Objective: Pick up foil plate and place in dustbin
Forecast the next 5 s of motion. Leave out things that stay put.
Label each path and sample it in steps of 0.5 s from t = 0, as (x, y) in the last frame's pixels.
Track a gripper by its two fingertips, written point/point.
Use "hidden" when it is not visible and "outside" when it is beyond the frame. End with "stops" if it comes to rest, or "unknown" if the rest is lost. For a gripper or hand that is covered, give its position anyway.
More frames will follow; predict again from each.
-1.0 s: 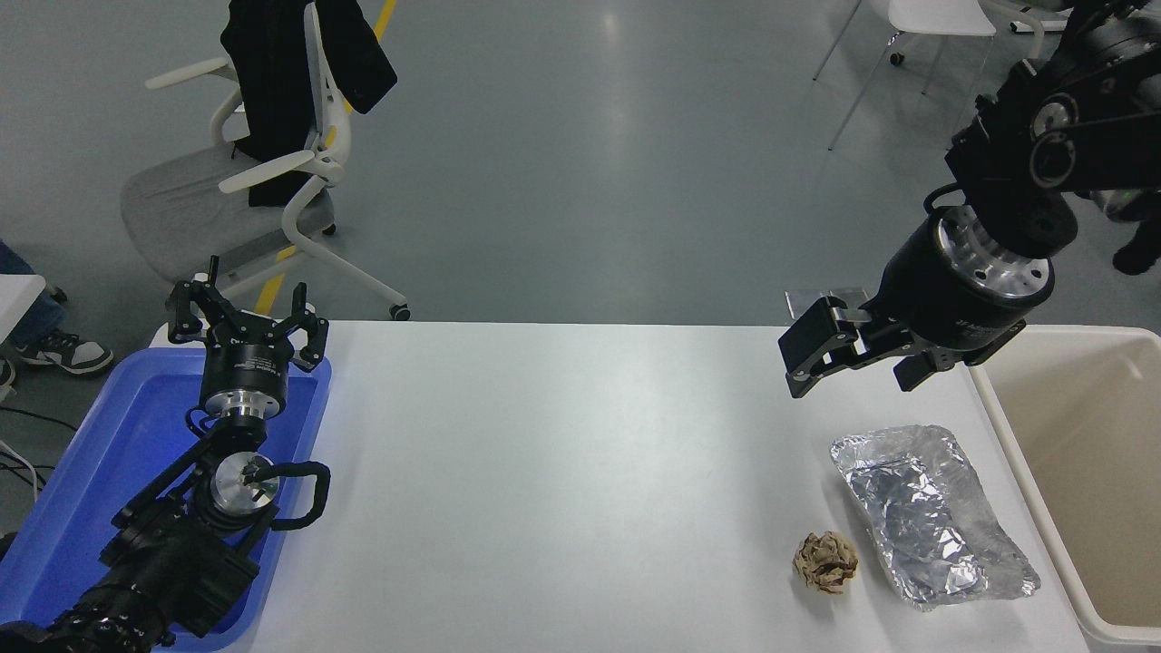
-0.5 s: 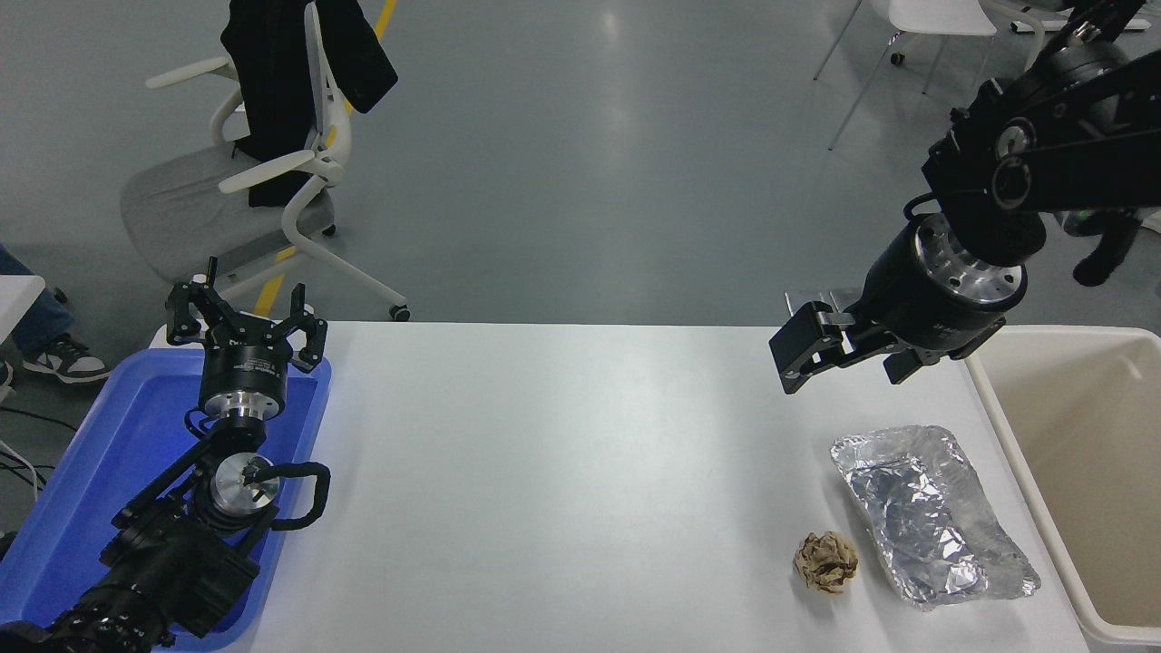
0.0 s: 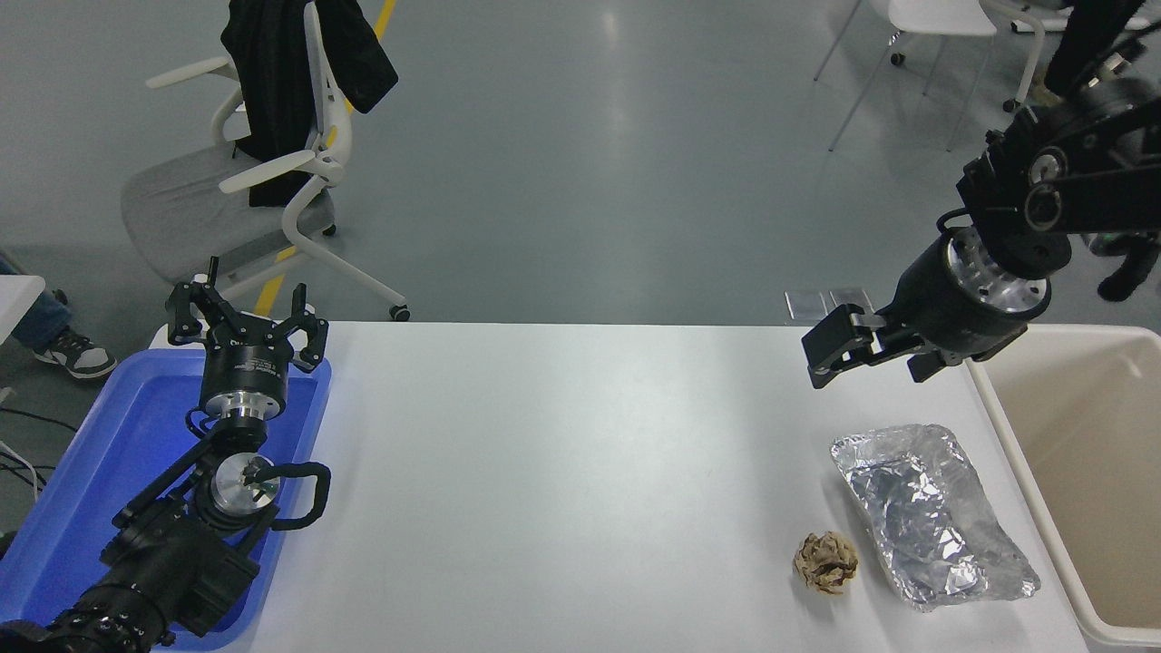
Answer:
crinkled silver foil plate: (929, 515) (929, 515) (929, 515) (929, 515) (929, 515) (934, 510) (972, 469) (1047, 380) (1090, 331) (1159, 320) (1159, 391)
robot's right gripper: (817, 375)/(910, 372) (966, 427)/(1057, 422) (995, 476)/(1079, 475) (962, 493)/(1034, 494) (950, 509)/(988, 512) (969, 508)/(969, 508) (1017, 461)/(1017, 461) (1134, 346)/(1134, 346) outside outside outside

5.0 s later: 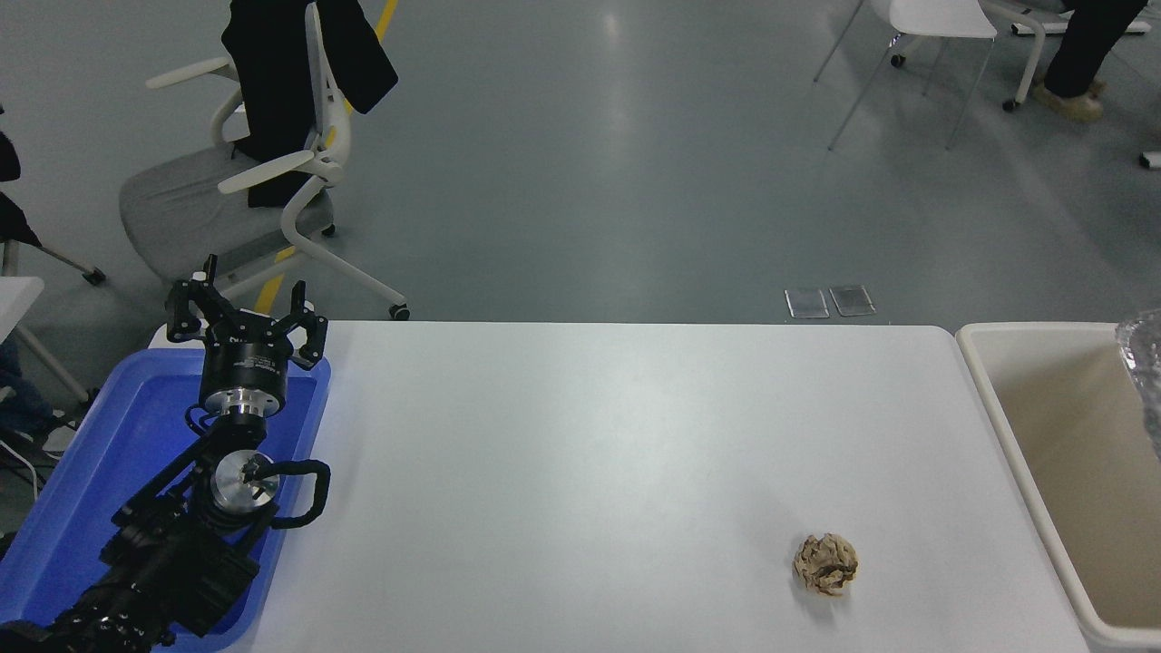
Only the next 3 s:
crinkled silver foil plate: (1159, 390) (1147, 444) hidden hidden hidden hidden hidden
robot's right gripper: outside outside outside (1112, 443)/outside (1003, 405)/(1087, 416) (877, 400)/(961, 418) (835, 396)/(931, 404)

